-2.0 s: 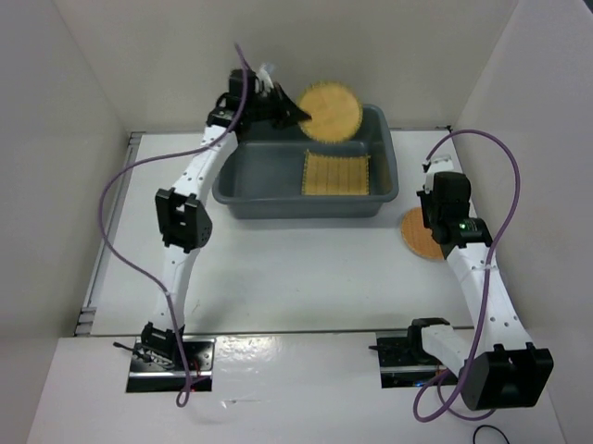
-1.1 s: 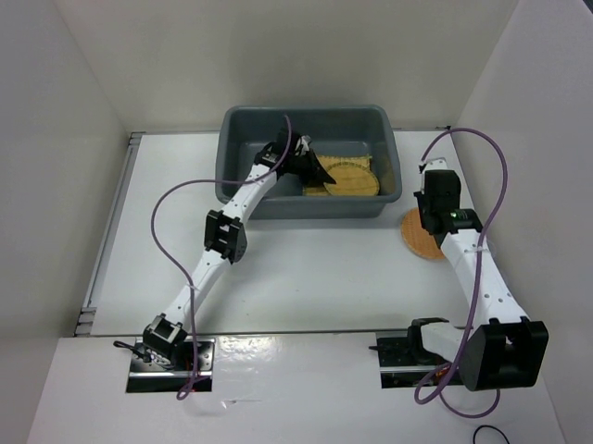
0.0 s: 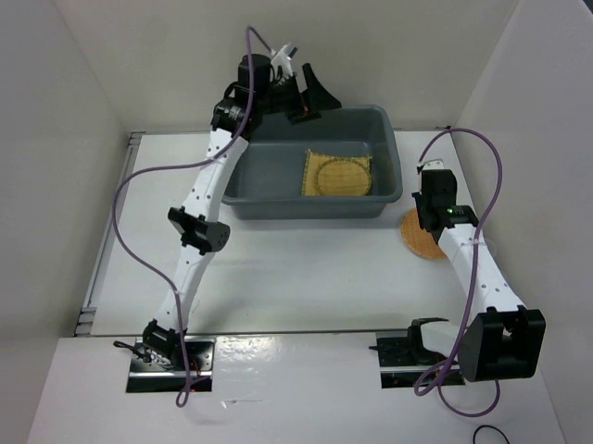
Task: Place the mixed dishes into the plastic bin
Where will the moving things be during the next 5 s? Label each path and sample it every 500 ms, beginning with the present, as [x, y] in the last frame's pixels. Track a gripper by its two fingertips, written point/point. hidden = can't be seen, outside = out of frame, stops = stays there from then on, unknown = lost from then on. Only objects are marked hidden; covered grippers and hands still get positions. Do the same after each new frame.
round yellow bamboo plate: [343, 179] [340, 172] [340, 169] [336, 169] [326, 167] stops
round orange woven plate: [430, 233] [430, 233] [430, 233] [421, 233] [400, 240] [385, 252] [381, 255] [380, 255] [371, 255] [352, 259] [348, 260]
gray plastic bin: [309, 161] [311, 157] [312, 156] [306, 154] [292, 150] stops
square yellow bamboo tray: [337, 176] [335, 171] [333, 168] [329, 166] [319, 164] stops
robot's left gripper: [323, 117]/[342, 107] [376, 238]/[401, 245] [356, 238]/[383, 246] [350, 245]/[378, 256] [286, 265]/[317, 275] [302, 286]/[330, 286] [311, 280]/[335, 273] [312, 276]/[334, 263] [307, 278]/[327, 265] [307, 280]/[322, 267] [324, 276]/[338, 266]
robot's right gripper: [434, 218]/[434, 218] [437, 221]/[437, 221] [427, 234]/[427, 234] [420, 233]/[420, 233] [389, 242]/[389, 242] [350, 264]/[350, 264] [378, 239]/[378, 239] [380, 255]/[380, 255] [355, 258]/[355, 258] [345, 249]/[345, 249] [385, 261]/[385, 261]

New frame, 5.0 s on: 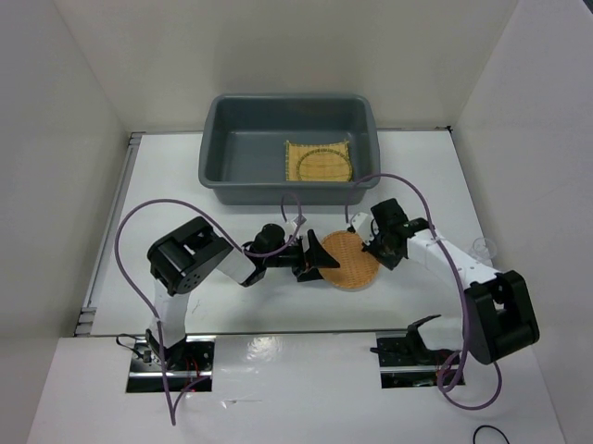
round orange woven plate: [348, 260] [349, 260] [348, 263] [342, 168] [322, 107] [309, 141] [313, 147] [321, 157] [322, 160] [324, 162] [327, 164]
robot's left gripper: [325, 276]/[339, 265] [332, 274]/[341, 266] [333, 277]/[333, 277] [332, 215]/[332, 215] [308, 122]/[308, 122] [295, 158]/[295, 157] [308, 167]/[308, 166] [310, 169]/[311, 166] [307, 180]/[316, 159] [313, 181]/[324, 158] [322, 177]/[332, 152]
robot's right gripper: [386, 262]/[386, 262] [388, 261]/[388, 261] [389, 257]/[389, 257] [441, 234]/[441, 234] [446, 240]/[446, 240] [446, 238]/[446, 238] stops

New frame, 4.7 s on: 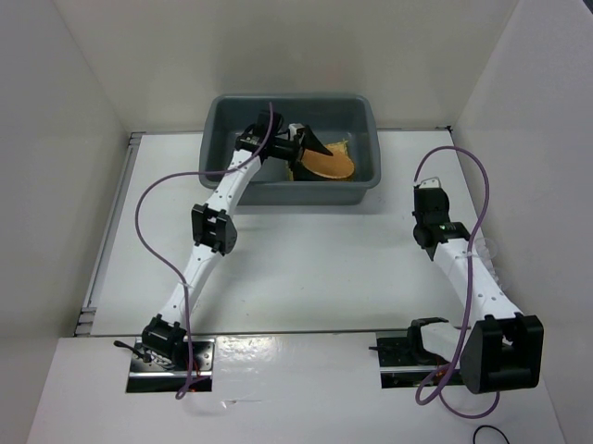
robot's left gripper: [321, 179]/[331, 155] [322, 174]/[330, 148] [256, 114]/[271, 93] [198, 153]/[232, 145] [183, 180]/[217, 172] [194, 183]/[226, 177] [192, 184]/[224, 177] [179, 193]/[210, 185] [169, 198]/[199, 188] [174, 202]/[202, 192] [173, 203]/[201, 193]
robot's right gripper: [444, 234]/[444, 234] [445, 234]/[445, 234] [445, 235]/[455, 233] [446, 227]/[477, 222] [457, 259]/[488, 254] [457, 259]/[478, 255] [451, 184]/[453, 183] [324, 88]/[325, 85] [263, 158]/[264, 156] [268, 179]/[269, 177] [265, 185]/[267, 182]

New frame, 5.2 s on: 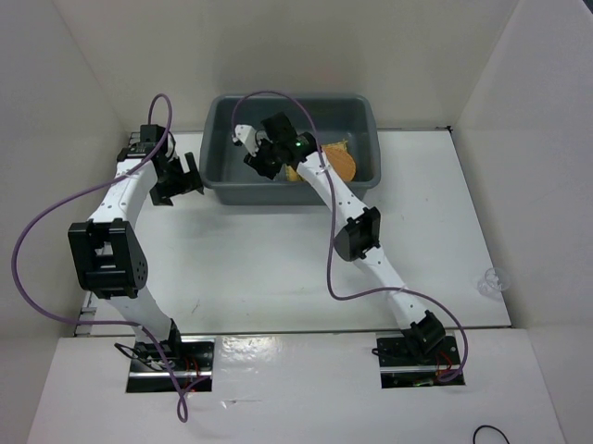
robot's left gripper: [173, 203]/[202, 193] [175, 204]/[203, 193] [180, 205]/[206, 193] [186, 208]/[211, 194] [190, 209]/[214, 193] [150, 190]/[178, 173] [128, 200]/[159, 184] [124, 204]/[155, 187] [122, 208]/[153, 191] [120, 215]/[150, 197] [119, 216]/[149, 198]
robot's right gripper: [258, 176]/[262, 167] [272, 132]/[290, 112] [364, 157]/[392, 141] [451, 241]/[485, 236] [451, 278]/[484, 273] [449, 280]/[482, 276] [456, 273]/[488, 269] [457, 280]/[489, 277] [461, 282]/[479, 280] [480, 230]/[480, 230] [384, 95]/[384, 95]

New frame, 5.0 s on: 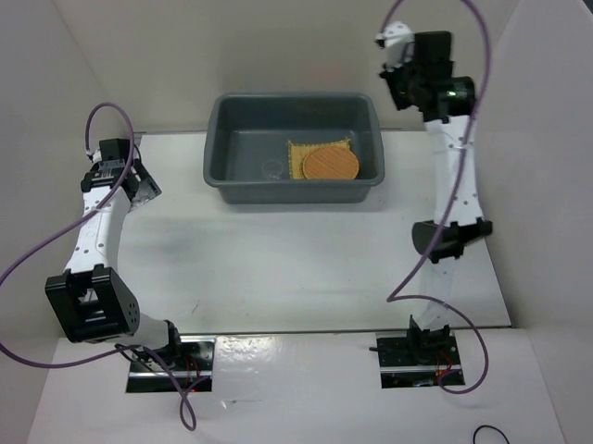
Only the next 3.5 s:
robot's left gripper: [119, 215]/[148, 197] [126, 221]/[155, 204] [126, 225]/[156, 209] [128, 229]/[157, 214] [125, 233]/[154, 218] [123, 232]/[152, 218] [122, 231]/[152, 217] [142, 172]/[167, 154]
robot's right gripper: [394, 94]/[394, 94] [302, 121]/[302, 121] [274, 150]/[274, 150] [277, 145]/[277, 145] [278, 154]/[278, 154] [275, 157]/[276, 155] [273, 155]/[277, 147] [354, 81]/[385, 70]

